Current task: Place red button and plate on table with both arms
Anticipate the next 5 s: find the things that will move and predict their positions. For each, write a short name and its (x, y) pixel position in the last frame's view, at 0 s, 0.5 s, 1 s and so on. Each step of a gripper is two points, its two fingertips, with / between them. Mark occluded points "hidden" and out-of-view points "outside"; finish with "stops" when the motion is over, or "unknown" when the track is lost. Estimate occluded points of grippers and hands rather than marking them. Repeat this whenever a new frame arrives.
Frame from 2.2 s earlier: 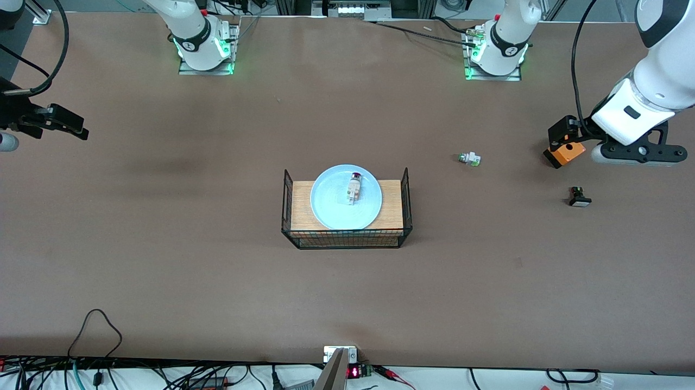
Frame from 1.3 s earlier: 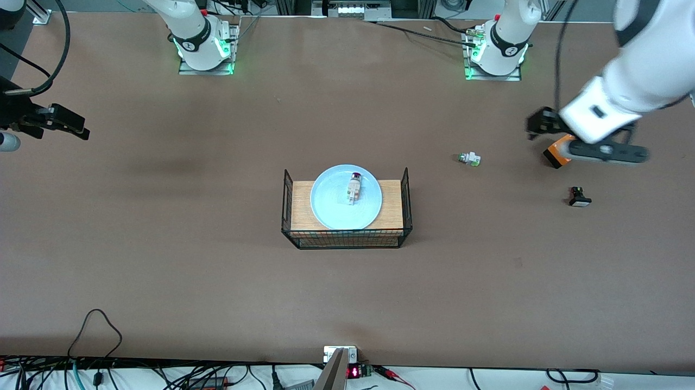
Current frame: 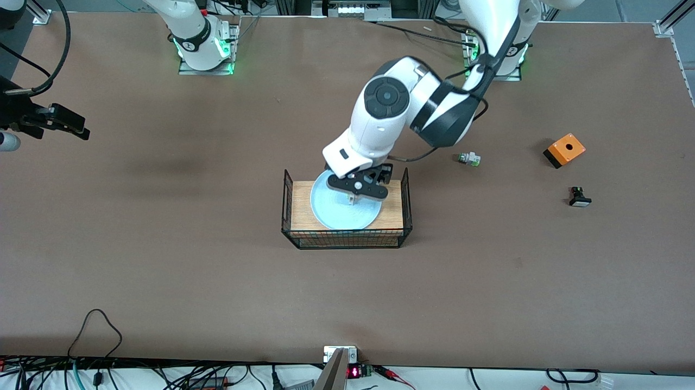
red button with white body: (354, 188) hidden hidden hidden hidden hidden (541, 213) (540, 220) stops
robot's left gripper: (337, 174)/(371, 183) (338, 189)/(369, 197) (343, 188)/(355, 191) (352, 183)/(364, 186) (417, 159)/(431, 162) (507, 186)/(520, 190) (534, 216)/(545, 221) (533, 222)/(543, 227) (530, 222)/(549, 232) (536, 205)/(565, 222) (525, 175)/(561, 188)
robot's right gripper: (43, 135)/(86, 136) (43, 135)/(86, 136) (43, 135)/(86, 136) (43, 135)/(86, 136) (41, 135)/(84, 137) (57, 131)/(96, 134) (188, 97)/(222, 113) (276, 123)/(301, 145) (308, 144)/(329, 168) (311, 159)/(331, 182) (315, 169)/(333, 191)

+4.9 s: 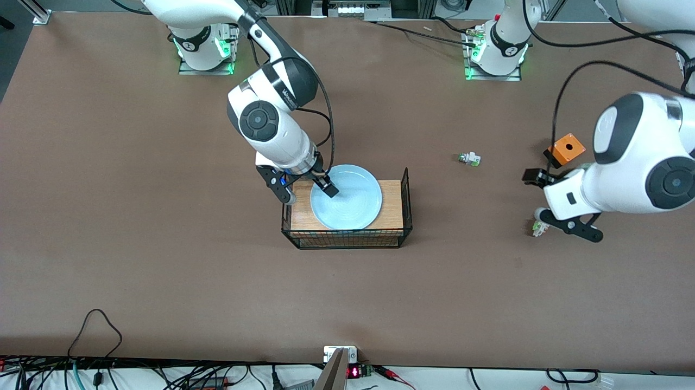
light blue plate: (346, 197) (349, 199) (348, 196) (347, 192) (323, 189) (248, 191) (173, 187) (162, 189) (174, 186) (177, 183) (178, 182)
robot's left gripper: (528, 181)/(563, 195) (559, 162)/(604, 167) (564, 152)/(608, 155) (562, 151)/(606, 155) (562, 151)/(606, 154) (562, 150)/(606, 153) (563, 149)/(606, 153) (567, 157)/(610, 160) stops
robot's right gripper: (314, 167)/(333, 190) (321, 177)/(330, 188) (328, 181)/(329, 183) (325, 176)/(326, 177) (297, 160)/(297, 161) (210, 171)/(211, 172) (135, 179)/(136, 179) (125, 190)/(126, 190) (144, 188)/(145, 188) (136, 191)/(149, 188) (130, 187)/(160, 185)

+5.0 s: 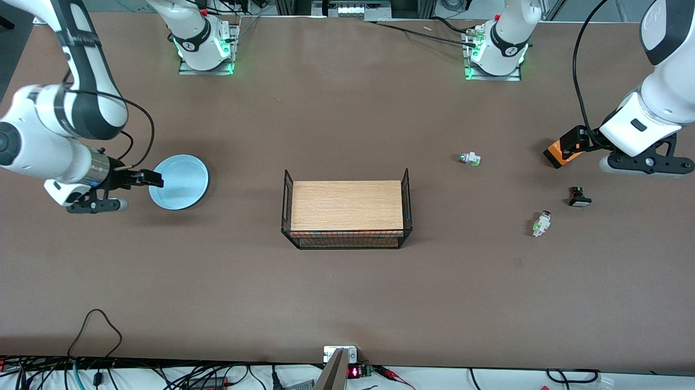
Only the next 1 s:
robot's right gripper: (129, 186)/(160, 184) (83, 161)/(120, 162) (30, 149)/(74, 154)

